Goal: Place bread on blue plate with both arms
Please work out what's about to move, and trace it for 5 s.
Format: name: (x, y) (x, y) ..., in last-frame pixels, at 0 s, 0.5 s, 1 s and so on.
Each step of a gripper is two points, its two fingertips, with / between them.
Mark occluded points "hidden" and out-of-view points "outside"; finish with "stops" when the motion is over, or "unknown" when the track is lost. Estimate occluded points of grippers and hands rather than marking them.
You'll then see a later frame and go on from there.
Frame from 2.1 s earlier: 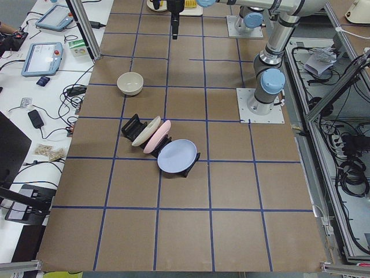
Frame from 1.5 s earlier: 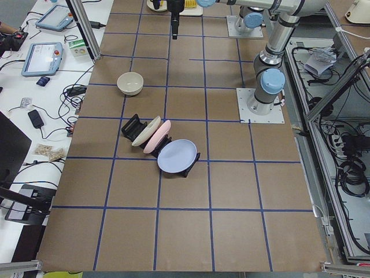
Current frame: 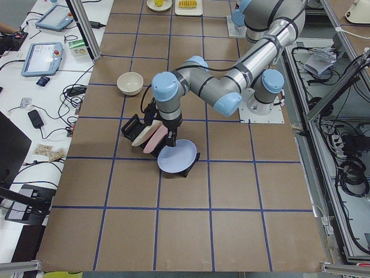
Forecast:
blue plate: (177, 156) (177, 156) (177, 156) (177, 156) (177, 156) (177, 156) (178, 154) (181, 151) (187, 138) (187, 114) (185, 86)
robot's left gripper: (174, 144)/(178, 126) (175, 174)/(179, 156) (172, 184)/(175, 166) (171, 180)/(174, 163) (173, 175)/(174, 167) (173, 171)/(174, 169) (173, 168)/(173, 168) (174, 167)/(174, 167) (182, 155)/(182, 155) (190, 128)/(190, 128) (186, 99)/(186, 99)
robot's right gripper: outside outside (187, 2)/outside (187, 6)/outside (189, 8)/(188, 2) (188, 7)/(187, 4) (184, 1)/outside outside outside stops

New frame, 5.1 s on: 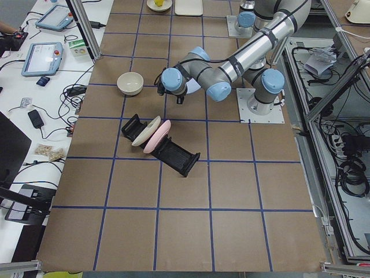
blue plate: (185, 82) (173, 65) (166, 55) (167, 56) stops
yellow ridged bread: hidden hidden hidden hidden (175, 1) (173, 13) (171, 27) (169, 40) (169, 48) (169, 54) (169, 54)
robot's left gripper: (184, 94)/(184, 94) (168, 72)/(168, 72) (163, 64)/(163, 64) (166, 68)/(166, 68) (166, 66)/(166, 61) (166, 67)/(166, 56) (169, 51)/(170, 39) (177, 42)/(178, 31) (176, 40)/(177, 28) stops
robot's right gripper: outside outside outside outside (176, 2)/(176, 1) (175, 8)/(175, 7) (170, 27)/(170, 27) (170, 45)/(170, 45) (169, 54)/(169, 53) (170, 57)/(170, 55) (169, 57)/(170, 52)

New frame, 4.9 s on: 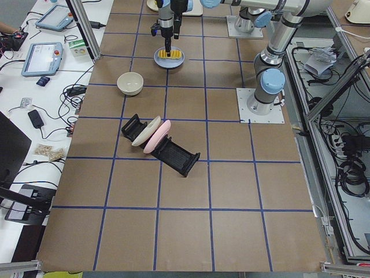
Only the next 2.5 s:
robot's right gripper: (169, 58)/(170, 52) (165, 50)/(166, 43) (167, 29)/(168, 21) (175, 6)/outside outside outside

